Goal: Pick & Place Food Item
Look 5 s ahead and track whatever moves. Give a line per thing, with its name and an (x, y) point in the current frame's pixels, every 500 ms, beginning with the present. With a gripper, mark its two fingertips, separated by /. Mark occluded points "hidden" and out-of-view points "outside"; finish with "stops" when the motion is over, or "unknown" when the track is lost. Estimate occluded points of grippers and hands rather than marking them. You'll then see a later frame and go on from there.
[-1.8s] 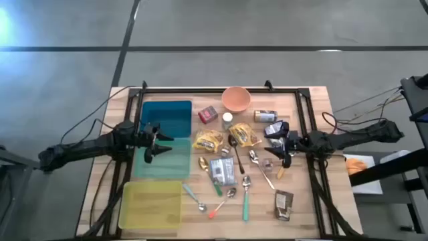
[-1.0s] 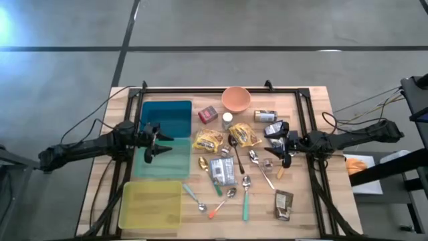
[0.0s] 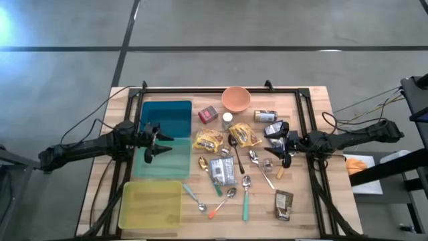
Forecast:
robot's left gripper: (174, 141)/(172, 150) (174, 141)/(172, 150) (174, 139)/(173, 149) (171, 126)/(169, 133) (176, 119)/(175, 125) (177, 115)/(176, 122) (179, 122)/(179, 125) (179, 122)/(179, 125) (179, 125)/(179, 126) (184, 123)/(185, 125) (184, 125)/(185, 127)
robot's right gripper: (264, 148)/(264, 138) (264, 148)/(264, 138) (264, 148)/(264, 138) (263, 149)/(264, 137) (272, 132)/(270, 124) (274, 122)/(278, 118) (270, 121)/(274, 116) (261, 128)/(266, 120) (266, 128)/(274, 123) (278, 135)/(287, 130) (279, 144)/(287, 138)

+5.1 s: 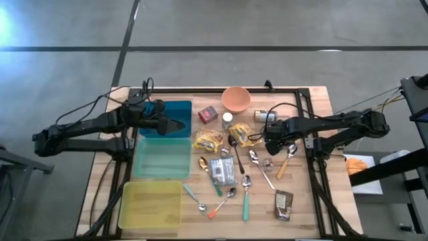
blue snack bag: (278, 136) (277, 136) (276, 136) (272, 137) (260, 140) (249, 143) (244, 145) (239, 147) (237, 147) stops
robot's left gripper: (184, 125)/(185, 127) (184, 125)/(185, 127) (184, 124)/(185, 126) (184, 125)/(185, 127) (185, 118)/(185, 126) (193, 117)/(193, 127) (209, 125)/(207, 135) (221, 130)/(219, 141) (222, 130)/(219, 142) (225, 126)/(222, 144) (228, 135)/(222, 151)
robot's right gripper: (277, 145)/(286, 140) (277, 147)/(284, 142) (279, 144)/(279, 144) (274, 145)/(274, 145) (262, 149)/(262, 149) (247, 148)/(247, 148) (244, 145)/(244, 145) (244, 148)/(244, 148) (244, 147)/(244, 147) (242, 145)/(242, 145) (239, 146)/(239, 146)

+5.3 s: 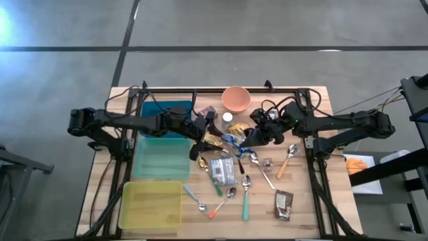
blue snack bag: (235, 147) (237, 149) (236, 150) (236, 150) (234, 151) (230, 151) (225, 152) (214, 146) (199, 125) (175, 113) (159, 113)
robot's left gripper: (227, 139)/(223, 149) (226, 140)/(224, 146) (225, 143)/(223, 149) (224, 145)/(221, 151) (220, 150)/(220, 150) (216, 148)/(216, 148) (210, 149)/(210, 149) (201, 143)/(201, 143) (190, 123)/(190, 123) (172, 110)/(172, 110) (154, 112)/(154, 112)
robot's right gripper: (240, 146)/(240, 146) (241, 149)/(241, 149) (241, 150)/(241, 150) (241, 151)/(241, 151) (241, 151)/(241, 151) (241, 151)/(241, 151) (245, 152)/(237, 150) (236, 151)/(233, 148) (233, 145)/(232, 142) stops

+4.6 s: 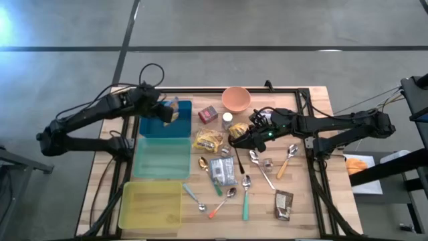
blue snack bag: (171, 111) (157, 113) (153, 115) stops
robot's left gripper: (166, 110)/(166, 110) (152, 113)/(152, 113) (148, 114)/(148, 114) (148, 117)/(148, 117) (150, 122)/(150, 122) (148, 123)/(153, 124) (147, 120)/(155, 121) (145, 114)/(154, 115) (173, 112)/(179, 114) (182, 119)/(187, 122) (186, 123)/(191, 127)
robot's right gripper: (233, 146)/(233, 143) (233, 147)/(233, 143) (233, 147)/(233, 143) (233, 147)/(233, 143) (233, 147)/(233, 143) (233, 147)/(233, 143) (233, 146)/(233, 143) (235, 148)/(238, 144) (242, 148)/(245, 140) (244, 152)/(245, 140) (255, 159)/(261, 151)

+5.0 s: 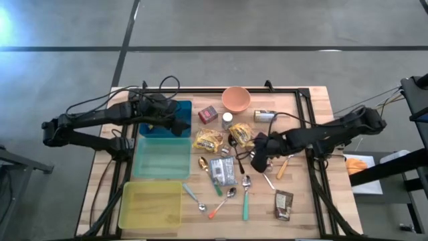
small clear jar: (267, 165) hidden (267, 165) (267, 165) (267, 165) (267, 165) hidden (253, 114) (245, 111) (236, 109) (229, 108)
robot's left gripper: (186, 123)/(191, 127) (187, 124)/(191, 128) (187, 124)/(191, 129) (187, 125)/(191, 130) (187, 125)/(191, 130) (187, 125)/(191, 130) (189, 125)/(194, 127) (197, 106)/(203, 112) (215, 110)/(220, 120) (220, 112)/(225, 123) (215, 104)/(225, 120)
robot's right gripper: (255, 159)/(261, 151) (265, 165)/(271, 161) (263, 166)/(276, 161) (260, 163)/(273, 160) (260, 164)/(273, 162) (263, 163)/(270, 162) (259, 151)/(266, 151) (257, 115)/(260, 119) (244, 105)/(245, 109) (232, 102)/(233, 106) (228, 100)/(229, 104)

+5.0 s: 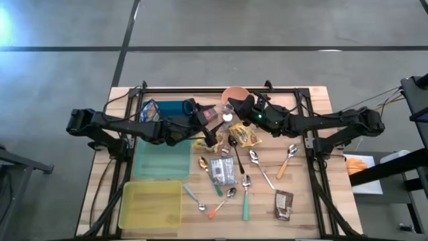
small clear jar: (229, 108) (226, 109) (223, 111) (222, 111) (221, 111) (220, 113) (219, 116) (218, 120) (202, 142) (186, 164) (171, 186)
robot's left gripper: (215, 104)/(225, 120) (217, 104)/(227, 122) (220, 105)/(231, 123) (220, 105)/(230, 122) (220, 108)/(227, 117) (220, 107)/(226, 116) (221, 112)/(226, 120) (213, 116)/(218, 124) (190, 135)/(193, 142) (174, 165)/(175, 172) (167, 181)/(167, 189)
robot's right gripper: (228, 100)/(229, 104) (225, 103)/(226, 108) (222, 103)/(223, 108) (221, 105)/(222, 109) (221, 105)/(222, 109) (221, 105)/(222, 109) (219, 106)/(221, 112) (222, 103)/(224, 107) (226, 115)/(231, 115) (228, 123)/(233, 121) (235, 123)/(240, 121)

